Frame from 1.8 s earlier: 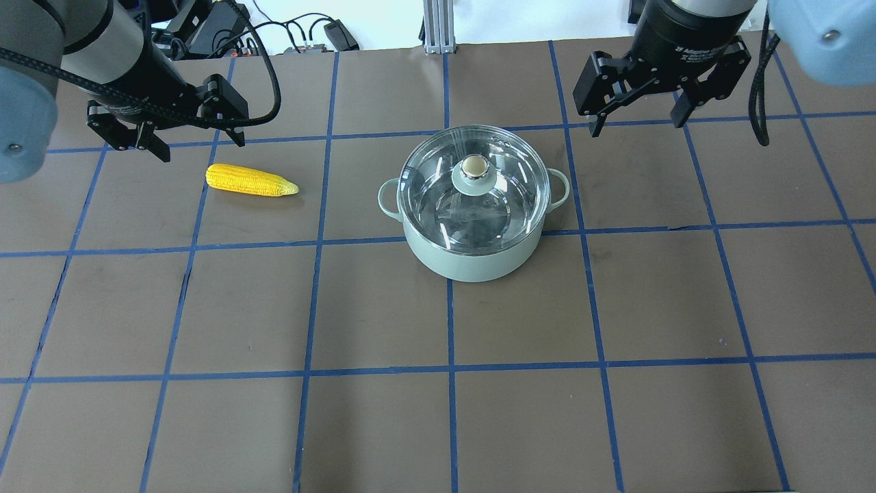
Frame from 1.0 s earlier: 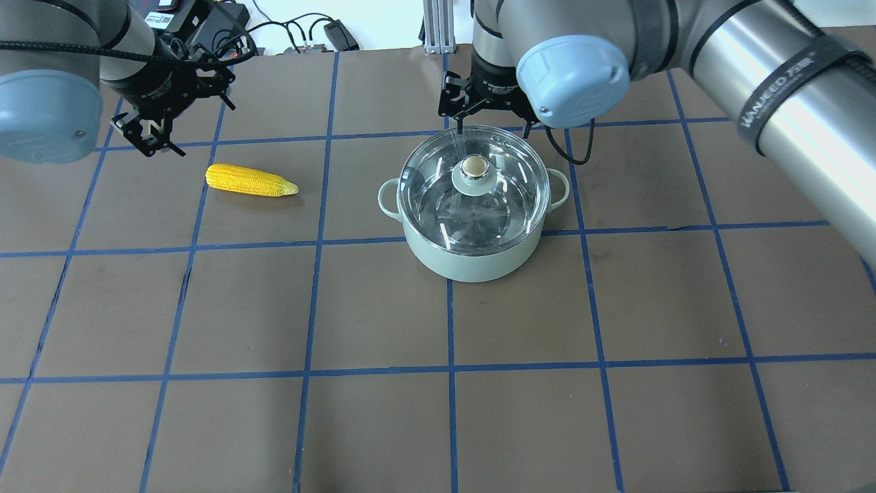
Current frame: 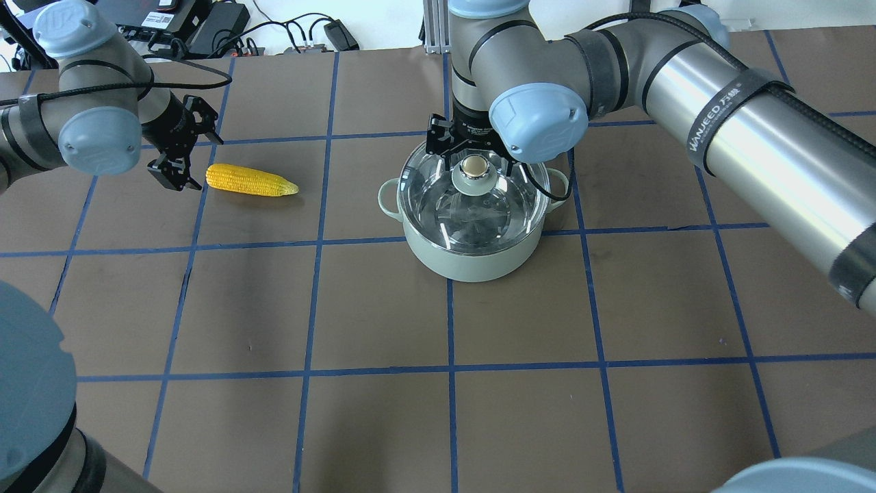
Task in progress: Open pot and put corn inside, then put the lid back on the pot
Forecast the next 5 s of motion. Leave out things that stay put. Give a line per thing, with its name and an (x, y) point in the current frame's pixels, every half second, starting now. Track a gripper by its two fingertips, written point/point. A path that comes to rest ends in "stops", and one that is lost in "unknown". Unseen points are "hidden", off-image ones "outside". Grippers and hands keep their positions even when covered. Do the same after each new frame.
yellow corn cob: (250, 181) (250, 181) (251, 180) (264, 163) (276, 145) (311, 125) (398, 122) (460, 144) (473, 175) (472, 188) (472, 189)
glass pot lid: (474, 186) (474, 186) (476, 185) (541, 164) (605, 144) (688, 128) (752, 131) (767, 138) (769, 140) (769, 140) (752, 132)
robot's left gripper: (198, 186)/(217, 145) (213, 195)/(229, 155) (223, 202)/(237, 164) (235, 201)/(244, 175) (240, 179)/(247, 159) (295, 140)/(299, 118) (384, 130)/(385, 127) (447, 150)/(447, 147) (453, 182)/(460, 160) (449, 198)/(463, 151) (442, 183)/(463, 133)
robot's right gripper: (452, 169)/(507, 174) (451, 172)/(502, 178) (460, 176)/(489, 179) (464, 156)/(494, 159) (541, 127)/(573, 127) (677, 112)/(712, 107) (752, 119)/(787, 113) (759, 125)/(794, 119) (760, 126)/(796, 121) (760, 125)/(796, 119) (752, 118)/(787, 111)

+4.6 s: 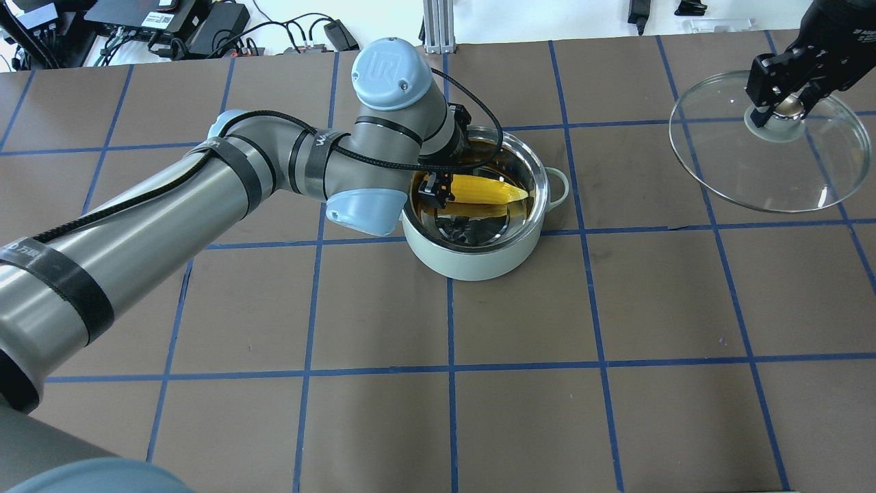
glass pot lid: (769, 140) (744, 129) (660, 126) (546, 132) (481, 155) (473, 172) (471, 177) (470, 183) (471, 185) stops
robot's left gripper: (449, 195)/(463, 146) (439, 178)/(466, 129) (374, 154)/(417, 113) (270, 137)/(324, 112) (198, 138)/(262, 127) (186, 137)/(252, 131) (183, 142)/(250, 138) stops
robot's right gripper: (760, 125)/(796, 119) (738, 115)/(773, 108) (645, 110)/(681, 106) (531, 117)/(564, 117) (469, 138)/(500, 141) (461, 156)/(491, 158) (459, 161)/(488, 164) (457, 167)/(487, 170) (459, 169)/(488, 172) stops

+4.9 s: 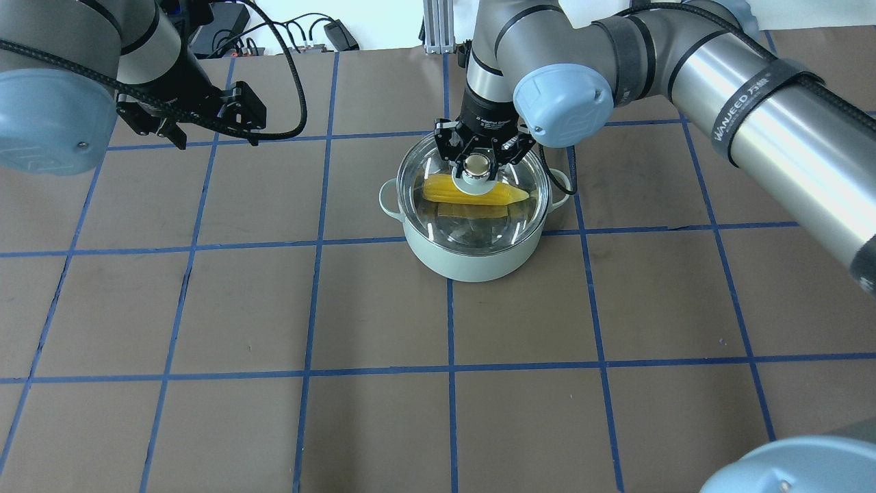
robot's right gripper: (461, 177)/(490, 179) (462, 169)/(491, 171) (462, 168)/(491, 170) (465, 168)/(494, 170) (466, 167)/(495, 170) (464, 167)/(498, 170) (457, 154)/(513, 160) (536, 109)/(600, 106) (622, 99)/(699, 90) (602, 110)/(680, 98) (601, 111)/(679, 100)

